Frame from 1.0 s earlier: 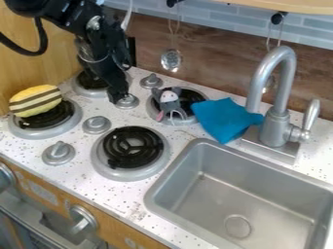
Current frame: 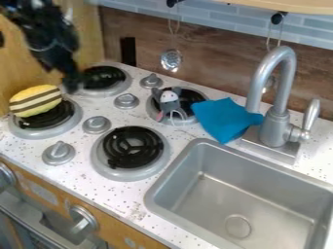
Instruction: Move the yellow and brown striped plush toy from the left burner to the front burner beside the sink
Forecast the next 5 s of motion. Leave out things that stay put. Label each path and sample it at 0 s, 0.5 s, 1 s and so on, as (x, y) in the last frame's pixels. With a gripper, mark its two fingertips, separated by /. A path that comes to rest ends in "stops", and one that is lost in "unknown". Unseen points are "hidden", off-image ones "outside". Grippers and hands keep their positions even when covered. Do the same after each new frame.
yellow and brown striped plush toy: (35, 101) (35, 101) (35, 101) (35, 101) (35, 100) (33, 100) (28, 93) (27, 77) (59, 98) (125, 114) (139, 128)
black robot gripper: (73, 91)/(67, 87) (38, 93)/(32, 85) (37, 107)/(29, 95) (36, 113)/(26, 99) (32, 115)/(22, 100) (29, 115)/(21, 102) (23, 110)/(16, 98) (20, 96)/(13, 84) (50, 118)/(45, 104) (116, 140)/(113, 121) (130, 156)/(128, 136)

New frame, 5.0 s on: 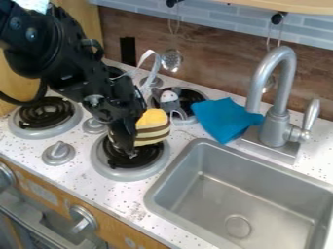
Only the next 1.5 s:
yellow and brown striped plush toy: (139, 128) (143, 135) (143, 131) (131, 131)
black robot gripper: (130, 156)/(128, 136) (134, 162)/(132, 143) (134, 157)/(131, 138) (124, 152)/(121, 135)

